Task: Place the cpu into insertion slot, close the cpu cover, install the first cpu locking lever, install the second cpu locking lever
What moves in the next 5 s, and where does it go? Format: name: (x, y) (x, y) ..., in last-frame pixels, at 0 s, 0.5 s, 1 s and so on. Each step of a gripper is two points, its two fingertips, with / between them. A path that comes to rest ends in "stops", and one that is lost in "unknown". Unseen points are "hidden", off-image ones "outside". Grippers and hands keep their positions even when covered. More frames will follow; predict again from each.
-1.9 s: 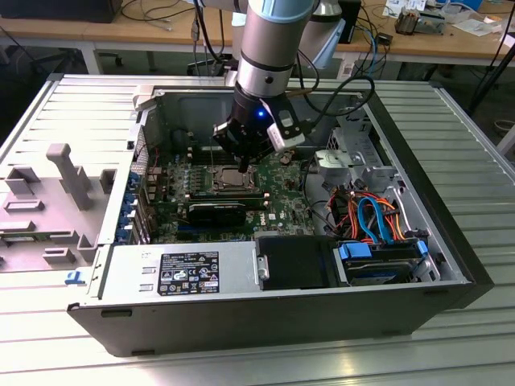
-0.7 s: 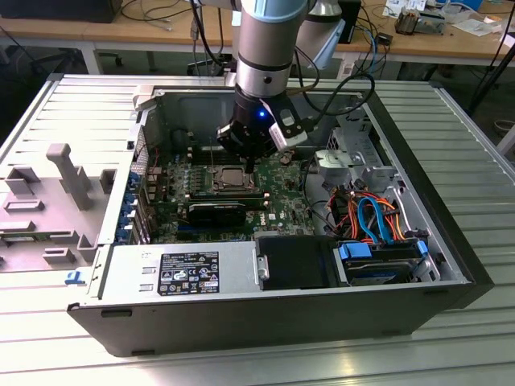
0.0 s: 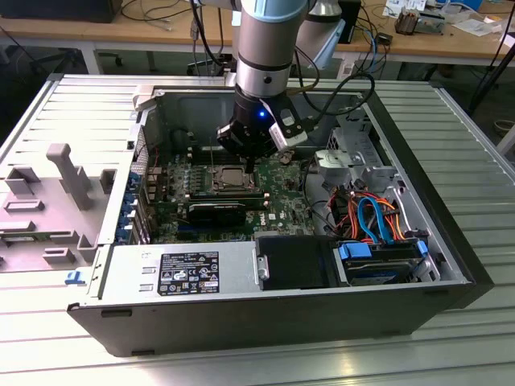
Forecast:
gripper: (249, 169)/(249, 169) (249, 171)/(249, 171) (247, 167)/(246, 167) (240, 166)/(240, 166) (231, 166)/(231, 166) (223, 167)/(222, 167) (213, 167)/(213, 167) (208, 165)/(208, 165) (207, 160)/(207, 160) (205, 155)/(205, 155) (205, 151)/(205, 151)

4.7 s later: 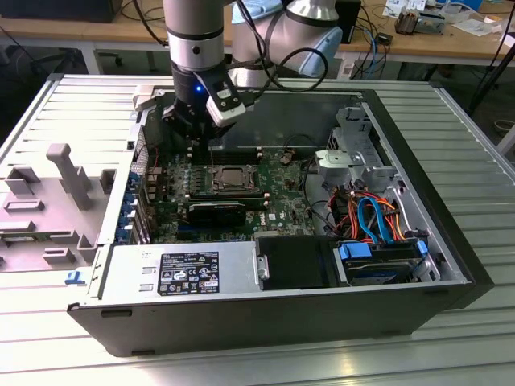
first metal cpu locking lever: (212, 154) (212, 154) (212, 154) (212, 154) (212, 154) (220, 156) (228, 158) stops
gripper: (205, 153)/(205, 153) (205, 150)/(205, 150) (205, 146)/(205, 146) (206, 145)/(205, 145) (208, 145)/(208, 145) (211, 146)/(211, 146) (213, 146)/(213, 146) (213, 146)/(213, 146) (213, 149)/(213, 149) (213, 152)/(213, 152) (214, 155)/(214, 155)

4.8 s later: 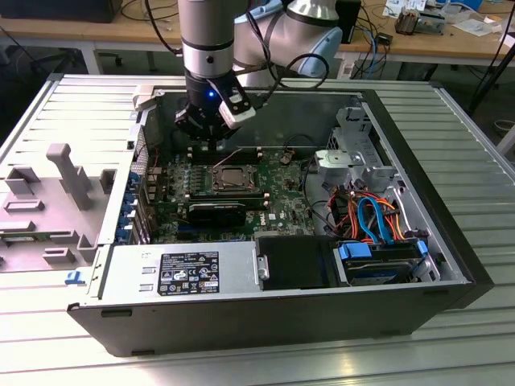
first metal cpu locking lever: (228, 158) (229, 159) (230, 161) (230, 163) (231, 164) stops
gripper: (213, 154)/(213, 154) (215, 160)/(215, 160) (217, 161)/(216, 161) (221, 162)/(221, 162) (227, 162)/(227, 162) (231, 163)/(231, 163) (234, 163)/(234, 163) (237, 163)/(237, 163) (240, 163)/(240, 163) stops

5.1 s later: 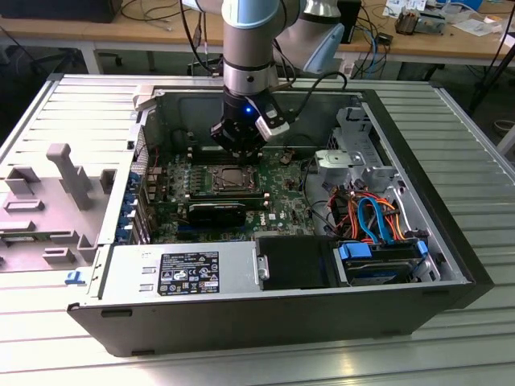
gripper: (242, 163)/(242, 163) (242, 159)/(242, 159) (243, 165)/(243, 165) (244, 174)/(244, 174) (244, 178)/(244, 178) (245, 170)/(245, 170) (245, 168)/(245, 168) (245, 168)/(245, 168) (245, 168)/(245, 168) (247, 171)/(247, 171) (249, 177)/(248, 177)

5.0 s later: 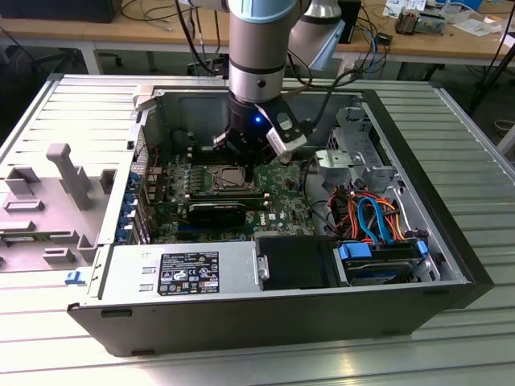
gripper: (249, 177)/(248, 177) (249, 182)/(249, 182) (249, 185)/(248, 185) (249, 188)/(248, 188) (247, 186)/(247, 186) (245, 188)/(245, 188) (240, 189)/(240, 189) (234, 190)/(234, 190) (228, 190)/(227, 190) (223, 191)/(223, 191) (220, 192)/(219, 192)

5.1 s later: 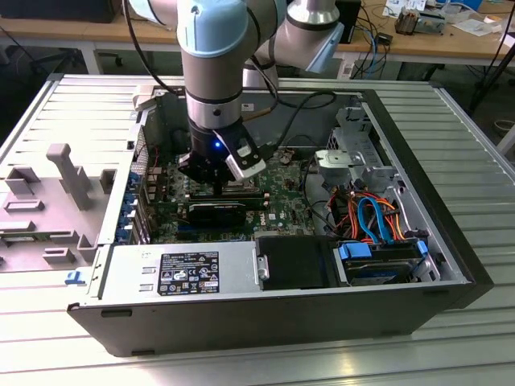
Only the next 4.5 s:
gripper: (219, 193)/(219, 193) (216, 193)/(215, 193) (211, 193)/(211, 193) (211, 193)/(210, 193) (210, 194)/(210, 194) (210, 192)/(210, 192) (210, 187)/(210, 187) (210, 188)/(210, 188) (209, 180)/(209, 180) (209, 172)/(209, 172)

